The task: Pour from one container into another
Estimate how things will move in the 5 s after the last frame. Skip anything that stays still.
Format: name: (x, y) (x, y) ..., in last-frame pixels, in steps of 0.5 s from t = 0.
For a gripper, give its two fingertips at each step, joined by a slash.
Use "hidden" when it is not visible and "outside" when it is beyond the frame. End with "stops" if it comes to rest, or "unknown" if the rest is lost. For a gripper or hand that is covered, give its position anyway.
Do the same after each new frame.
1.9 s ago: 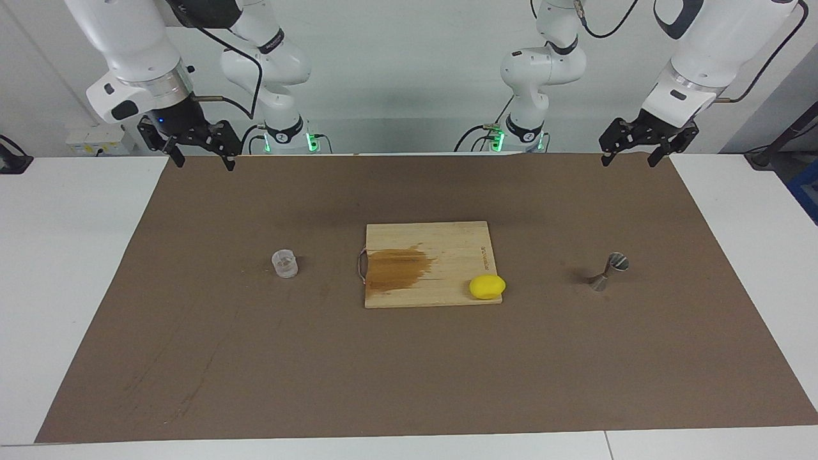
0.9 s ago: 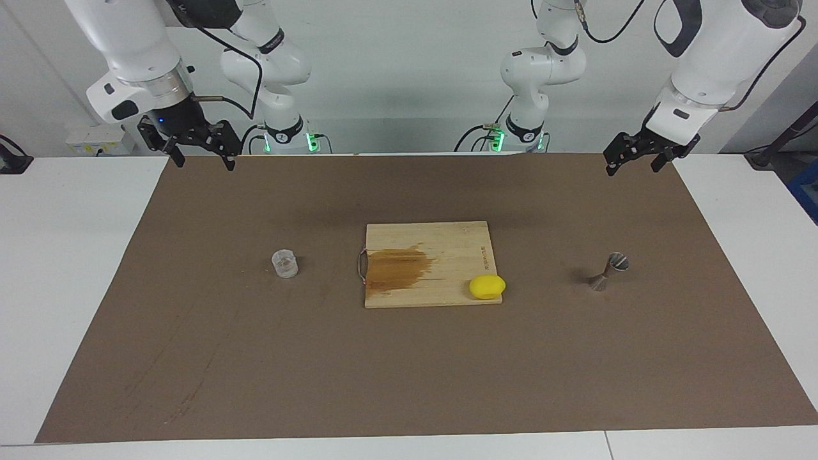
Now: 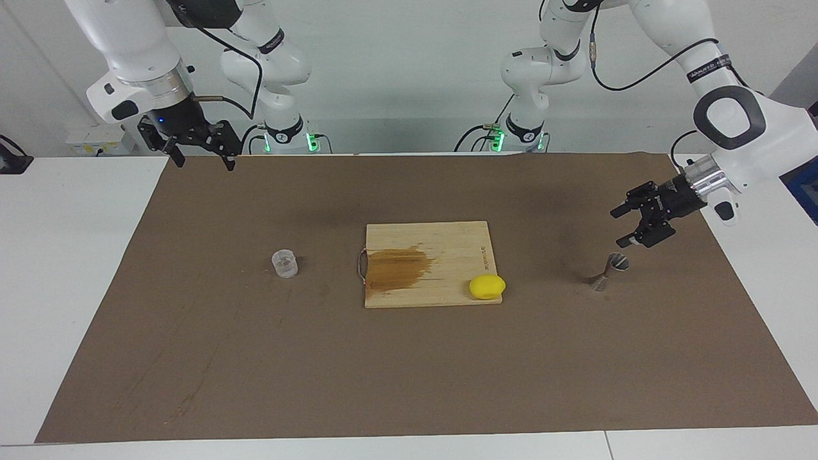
metal jigger: (608, 271) (608, 271) (608, 271) (608, 271) (608, 271) (608, 271) (600, 271) (554, 270) (470, 266) (415, 258) (404, 254)
robot's left gripper: (622, 243)/(615, 216) (652, 265)/(621, 237) (635, 267)/(606, 239) (635, 270)/(607, 244) (633, 272)/(607, 249) (624, 270)/(608, 257) (623, 270)/(607, 257) (578, 267)/(564, 250) (480, 265)/(468, 246) (419, 258)/(408, 242) (408, 254)/(397, 239)

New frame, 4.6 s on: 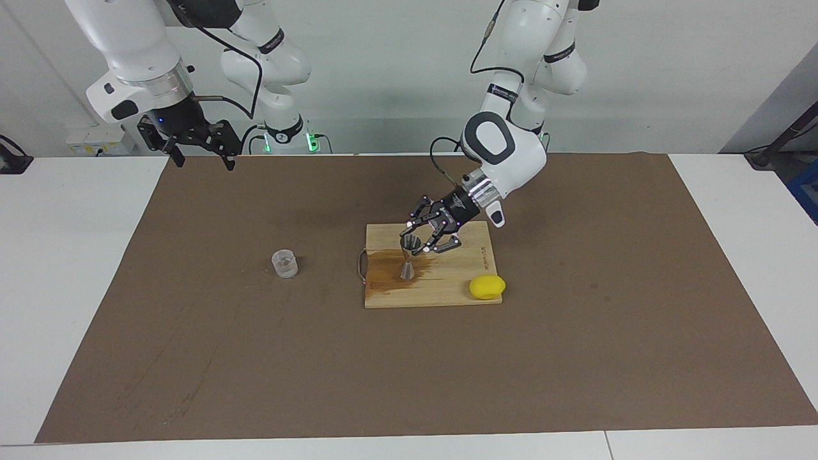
robot's left gripper: (416, 256)/(404, 240) (408, 254)/(396, 238) (401, 250)/(389, 235) (401, 252)/(390, 237) (410, 256)/(389, 228) (423, 250)/(401, 221) (517, 273)/(497, 248) (593, 280)/(576, 266) (574, 271)/(575, 248) (563, 237)/(595, 226) (582, 191)/(624, 191)
robot's right gripper: (183, 163)/(230, 166) (177, 160)/(222, 166) (210, 162)/(227, 187) (237, 202)/(237, 235) (245, 231)/(241, 263) (259, 246)/(256, 277) (267, 251)/(265, 281) (281, 249)/(280, 278) (285, 254)/(285, 276) (285, 259)/(284, 274) (291, 255)/(290, 271)

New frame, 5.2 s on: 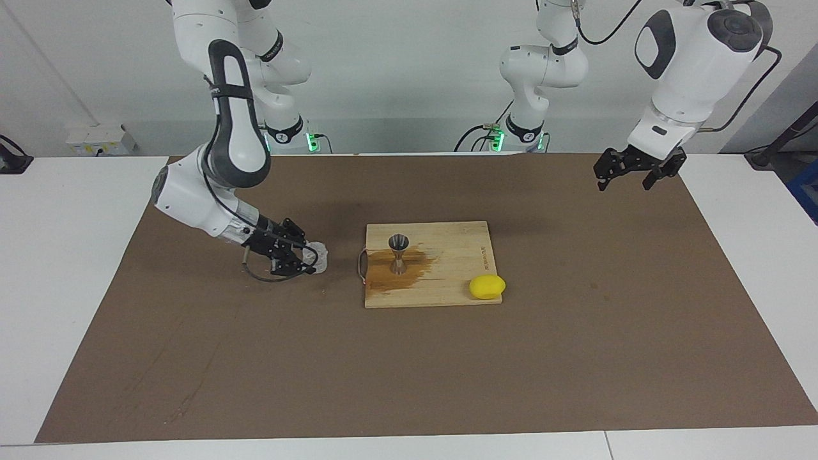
small clear glass: (314, 257) (360, 248) (371, 242) stops
robot's left gripper: (605, 187)/(647, 185) (608, 189)/(651, 188) (601, 184)/(644, 183) (604, 172)/(647, 172) (601, 167)/(643, 167) stops
robot's right gripper: (317, 254)/(315, 271) (357, 246)/(356, 263) (365, 242)/(366, 259) (375, 239)/(378, 254) stops

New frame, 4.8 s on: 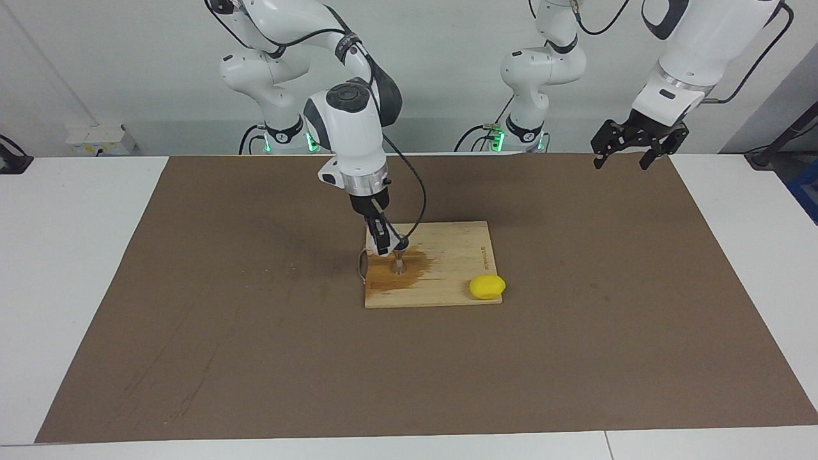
small clear glass: (382, 239) (362, 248) (329, 259) (304, 267) stops
robot's right gripper: (377, 239)/(383, 253) (351, 250)/(352, 267) (313, 260)/(311, 277) (303, 265)/(302, 281) (307, 261)/(306, 277) (301, 251)/(298, 280) (279, 240)/(281, 266) (253, 240)/(277, 256) (225, 217)/(261, 225) (179, 175)/(224, 181) (175, 164)/(222, 169)

